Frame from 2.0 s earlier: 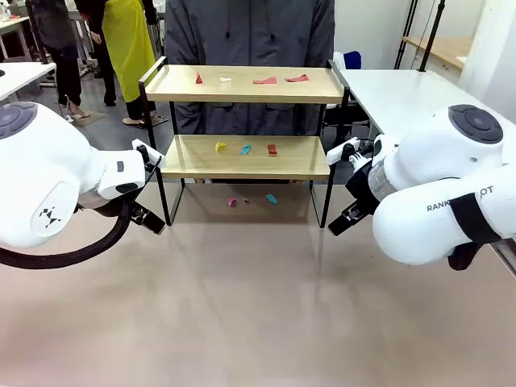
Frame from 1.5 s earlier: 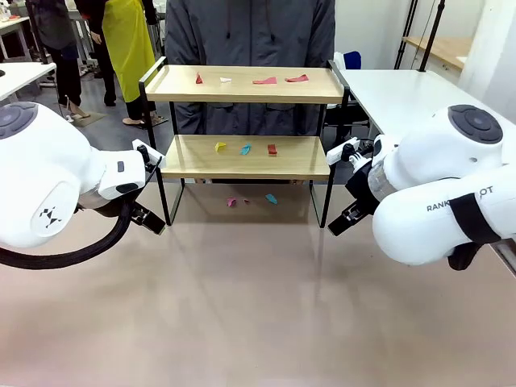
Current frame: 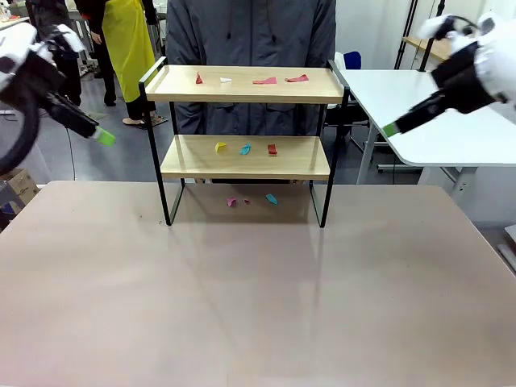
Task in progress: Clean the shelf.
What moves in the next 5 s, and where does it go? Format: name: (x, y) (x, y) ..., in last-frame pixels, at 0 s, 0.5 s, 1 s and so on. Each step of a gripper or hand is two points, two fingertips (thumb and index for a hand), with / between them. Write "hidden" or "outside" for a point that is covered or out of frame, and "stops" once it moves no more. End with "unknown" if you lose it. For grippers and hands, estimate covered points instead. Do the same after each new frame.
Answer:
robot's left gripper: (113, 143)/(99, 129) (77, 159)/(75, 143) (72, 169)/(71, 153) (70, 161)/(69, 145) (64, 160)/(70, 140) (47, 161)/(54, 140) (45, 161)/(53, 139) (50, 166)/(59, 144) (44, 155)/(52, 133) stops
robot's right gripper: (409, 117)/(384, 131) (456, 137)/(441, 150) (457, 147)/(443, 159) (462, 142)/(451, 151) (473, 136)/(470, 145) (481, 136)/(479, 145) (481, 133)/(481, 142) (480, 136)/(483, 144) (482, 130)/(484, 139) stops

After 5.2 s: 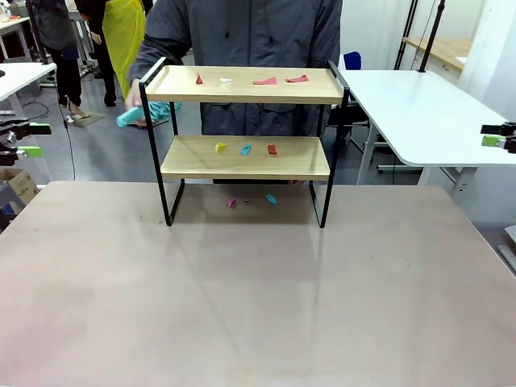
turquoise microfiber duster: (152, 109) (132, 103) (133, 107) (132, 106) (128, 103) (127, 102) (125, 100) (124, 98) (123, 95) (120, 92) (118, 93)
hand on the left: (138, 106)/(137, 121) (115, 110)/(120, 126) (117, 116)/(123, 132) (115, 115)/(121, 131) (111, 112)/(117, 129) (110, 112)/(116, 129) (109, 110)/(115, 128) (108, 108)/(114, 126) (106, 105)/(112, 123) (104, 101)/(109, 119) (102, 102)/(108, 120)
robot's left gripper: (43, 153)/(52, 131) (43, 153)/(52, 131) (43, 153)/(52, 131) (43, 153)/(52, 131) (35, 124)/(40, 105) (32, 80)/(31, 68) (76, 110)/(57, 103) (85, 118)/(65, 111) (94, 118)/(69, 110) (107, 130)/(76, 120) (106, 130)/(86, 123)

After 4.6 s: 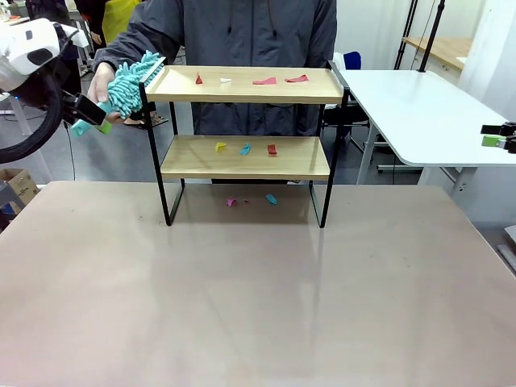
turquoise microfiber duster: (119, 92) (118, 93) (114, 95) (109, 97) (106, 100) (107, 102) (105, 102) (74, 100) (46, 144) (40, 199) (44, 219)
hand on the left: (103, 101)/(109, 119) (101, 102)/(108, 120) (95, 104)/(102, 122) (87, 105)/(94, 125) (100, 117)/(109, 137) outside outside outside outside outside outside
robot's left gripper: (108, 130)/(77, 120) (102, 128)/(91, 125) (89, 127)/(88, 127) (78, 130)/(73, 129) (79, 132)/(74, 131) (79, 133)/(74, 132) (79, 133)/(74, 132) (27, 120)/(21, 117) outside outside outside

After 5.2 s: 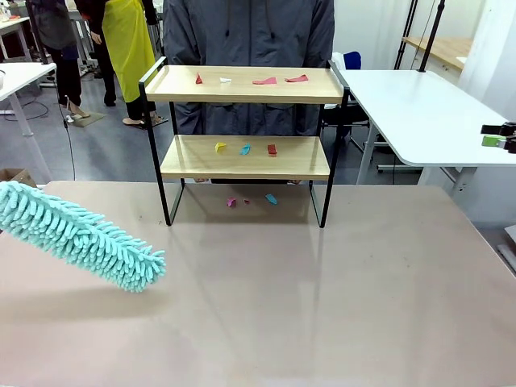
turquoise microfiber duster: (47, 222) (47, 222) (47, 222) (47, 222) (62, 214) (88, 201) (137, 182) (173, 175) (205, 176) (226, 166) (262, 164)
hand on the right: outside (273, 118)/(276, 126) (253, 130)/(254, 139) (250, 130)/(253, 139) (250, 130)/(253, 139) (251, 130)/(253, 139) (259, 120)/(263, 130) (285, 97)/(289, 106) outside outside outside
robot's left gripper: outside outside outside outside outside outside (23, 171)/(26, 167) (119, 183)/(116, 180) (147, 189)/(143, 186) (164, 184)/(159, 181) (229, 188)/(222, 186)

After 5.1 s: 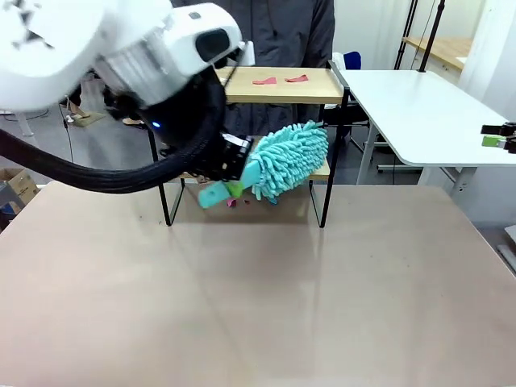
turquoise microfiber duster: (270, 164) (288, 157) (301, 156) (305, 162) (291, 162) (242, 159) (188, 156) (173, 149) (193, 140) (226, 150) (210, 169)
robot's left gripper: (241, 191)/(234, 190) (291, 184)/(284, 185) (299, 188)/(292, 189) (305, 202)/(298, 203) (298, 201)/(292, 202) (240, 200)/(235, 201) (170, 197)/(164, 196) (164, 185)/(158, 184) (180, 177)/(173, 177) (192, 181)/(187, 180) (163, 193)/(159, 192)

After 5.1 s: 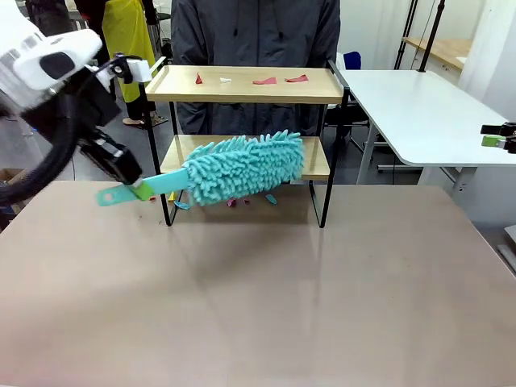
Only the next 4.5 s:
turquoise microfiber duster: (207, 173) (156, 208) (116, 241) (116, 247) (114, 244) (114, 244) (114, 244) (114, 244) (121, 232) (137, 210)
hand on the left: outside outside outside outside outside (227, 97)/(219, 104) (234, 54)/(226, 62) (233, 57)/(226, 69) stops
robot's left gripper: (152, 195)/(148, 193) (52, 188)/(52, 185) (11, 218)/(15, 213) (12, 218)/(15, 213) (11, 217)/(15, 213) (11, 217)/(15, 213) (11, 217)/(15, 213) (11, 217)/(15, 213) (11, 217)/(15, 213) (30, 168)/(33, 164)

